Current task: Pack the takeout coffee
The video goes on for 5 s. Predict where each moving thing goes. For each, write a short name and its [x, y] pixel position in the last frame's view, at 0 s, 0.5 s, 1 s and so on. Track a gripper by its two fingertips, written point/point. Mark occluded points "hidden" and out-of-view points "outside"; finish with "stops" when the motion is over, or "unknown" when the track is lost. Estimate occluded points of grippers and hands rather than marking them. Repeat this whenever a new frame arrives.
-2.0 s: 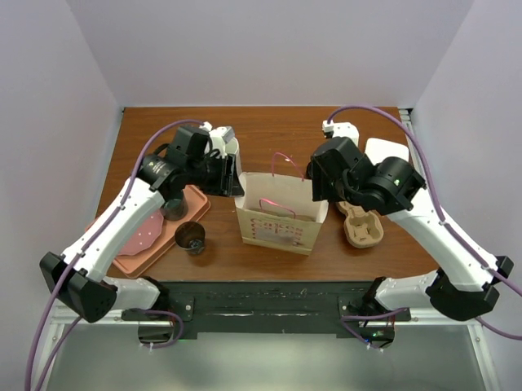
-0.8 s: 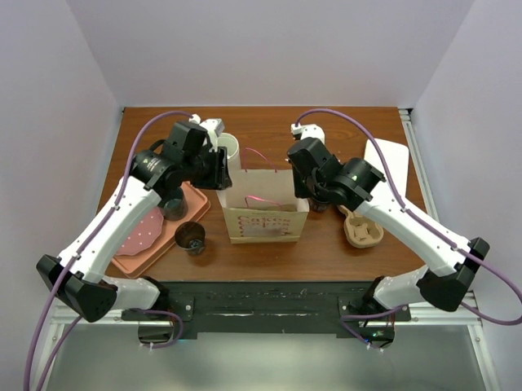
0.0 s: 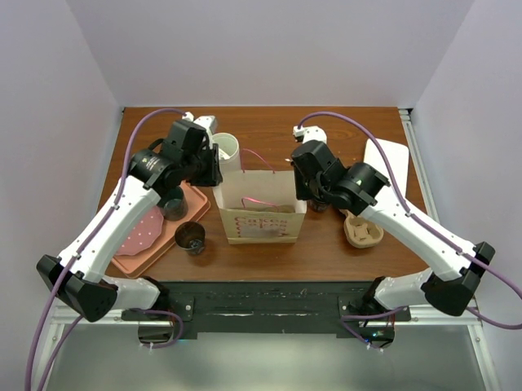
paper bag with pink handles: [260, 207] [263, 206] [255, 217] [254, 224] [254, 231] [255, 230] stops
black lidded coffee cup: [321, 195] [321, 195] [321, 195] [321, 195] [321, 195] [321, 195] [321, 195] [321, 195] [322, 195] [324, 193] [305, 182]
robot's left gripper: [214, 178]/[220, 178] [227, 174]/[227, 174] [222, 181]/[222, 181] [220, 192]/[220, 192] [219, 191]/[219, 191] [219, 193]/[219, 193] [219, 195]/[219, 195] stops
robot's right gripper: [298, 186]/[299, 186] [290, 177]/[307, 174] [297, 154]/[332, 154] [314, 182]/[341, 183] [320, 179]/[347, 181] [313, 186]/[338, 184] [311, 186]/[337, 183] [312, 187]/[336, 184] [312, 189]/[335, 186] [314, 189]/[334, 186] [315, 153]/[337, 150]

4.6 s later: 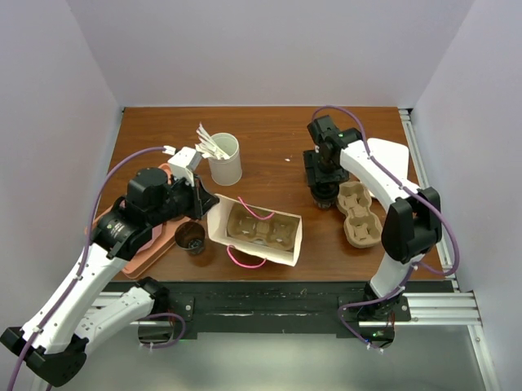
paper bag with pink handles: [254, 229] [256, 226] [258, 222] [260, 220] [261, 219] [262, 217] [264, 214] [266, 210] [267, 211] [265, 220] [267, 223]
black lidded coffee cup: [324, 193] [302, 181] [280, 168] hidden hidden hidden hidden hidden hidden hidden hidden
robot's left gripper: [218, 198]/[218, 198] [218, 198]/[218, 198] [222, 193]/[222, 193] [223, 193]/[223, 193] [227, 186]/[227, 186] [221, 193]/[229, 196] [212, 203]/[224, 206] [225, 203]/[227, 203] [226, 206]/[234, 210] [224, 209]/[231, 212] [227, 210]/[228, 210]
robot's right gripper: [314, 187]/[335, 184] [313, 147]/[336, 144] [299, 153]/[313, 140] [259, 209]/[268, 190] [257, 225]/[272, 202] [258, 230]/[273, 208] [253, 233]/[267, 211] [256, 224]/[267, 201] [269, 230]/[276, 206] [268, 239]/[275, 214] [268, 235]/[274, 210]

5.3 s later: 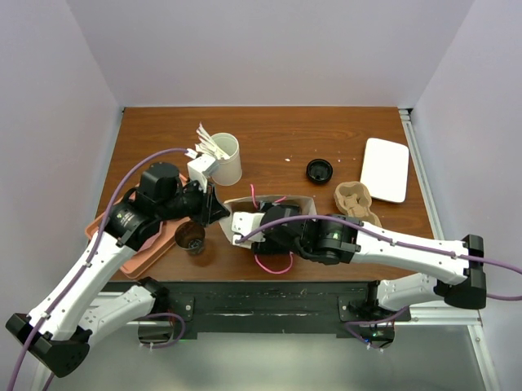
paper bag with pink handles: [268, 224] [267, 218] [263, 220] [262, 220] [261, 217] [264, 224] [266, 227] [268, 229] [271, 229] [275, 230] [277, 232]
brown pulp cup carrier: [267, 221] [267, 221] [265, 222] [265, 221] [265, 221] [268, 221] [270, 222] [272, 223] [274, 224] [279, 223] [281, 222]
robot's left gripper: [229, 211]/[229, 211] [220, 203]/[231, 210] [215, 211]/[222, 212] [221, 213]/[221, 213] [223, 209]/[223, 209] [222, 212]/[227, 216] [227, 216]/[229, 217] [225, 221]/[230, 225] [228, 224]/[232, 228] [226, 222]/[235, 229] [229, 214]/[236, 219]
robot's right gripper: [271, 234]/[275, 210] [269, 229]/[275, 205] [262, 232]/[269, 209] [258, 232]/[267, 209] [263, 228]/[270, 203] [275, 239]/[281, 216] [273, 237]/[279, 214] [270, 239]/[274, 217] [280, 235]/[285, 212] [290, 241]/[295, 219] [294, 244]/[298, 222]

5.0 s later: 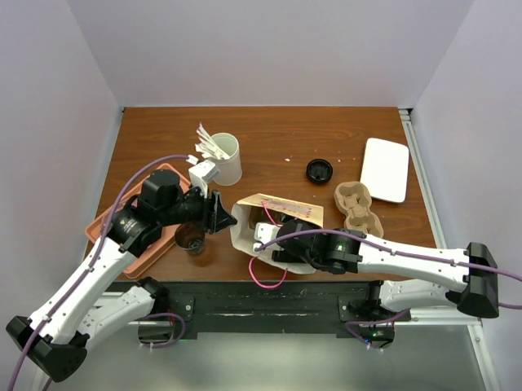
paper bag with pink handles: [277, 232] [279, 232] [282, 233] [281, 234] [281, 232] [281, 227] [283, 224] [285, 222] [282, 220] stops
robot's left gripper: [229, 214]/[236, 219] [236, 224]/[236, 224] [238, 232]/[238, 232] [239, 234]/[239, 234] [240, 235]/[240, 235] [240, 235]/[240, 235] [242, 235]/[242, 235] stops
robot's right gripper: [294, 244]/[298, 222] [294, 237]/[300, 215] [297, 235]/[304, 214] [295, 237]/[301, 216] [293, 234]/[298, 213] [292, 227]/[298, 207] [294, 226]/[298, 205] [294, 223]/[297, 203] [291, 220]/[294, 200] [292, 221]/[295, 196] [295, 219]/[299, 193]

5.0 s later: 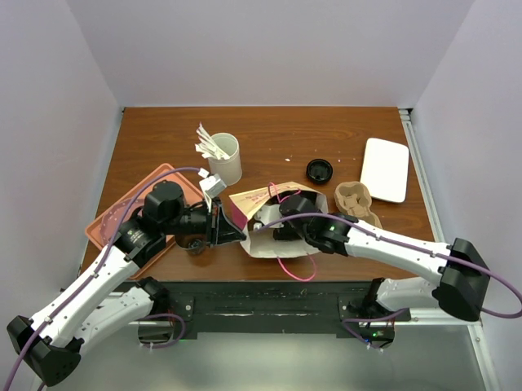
paper bag with pink handles: [280, 221] [283, 223] [287, 225] [289, 225] [291, 221] [292, 221] [292, 220] [293, 219] [292, 217] stops
brown pulp cup carrier: [275, 215] [279, 222] [283, 226] [286, 228] stops
robot's left gripper: [246, 235]/[246, 235] [246, 235]/[246, 235] [247, 234]/[247, 234] [248, 232]/[248, 232] [249, 227]/[249, 227] [249, 223]/[250, 224] [249, 217]/[252, 221] [251, 209]/[255, 213] [249, 201]/[255, 206] [243, 190]/[252, 196] [234, 182]/[244, 188]
robot's right gripper: [296, 219]/[299, 193] [298, 226]/[301, 198] [303, 230]/[306, 201] [307, 232]/[309, 204] [306, 229]/[310, 200] [308, 229]/[311, 200] [305, 224]/[310, 196] [300, 216]/[304, 192] [297, 210]/[302, 187] [296, 201]/[302, 179] [298, 191]/[304, 171]

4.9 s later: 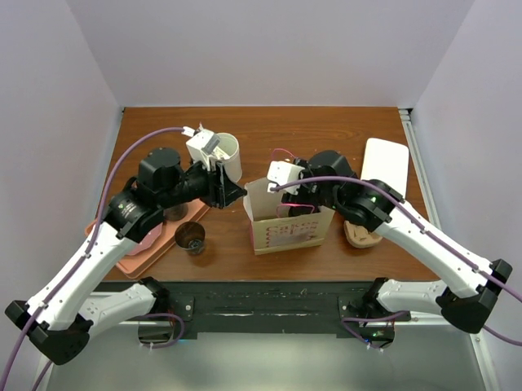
robot's left gripper: [236, 184]/[246, 190] [226, 173]/[238, 178] [219, 170]/[232, 175] [199, 148]/[215, 150] [202, 144]/[215, 144] [202, 127]/[212, 126] [196, 122]/[207, 121] [197, 119]/[207, 119] [198, 122]/[207, 122] [198, 122]/[203, 122] [195, 123]/[200, 123]
robot's right gripper: [298, 192]/[304, 172] [301, 186]/[308, 168] [305, 182]/[312, 164] [301, 131]/[333, 109] [312, 123]/[348, 117] [304, 129]/[339, 121] [307, 139]/[342, 129] stops

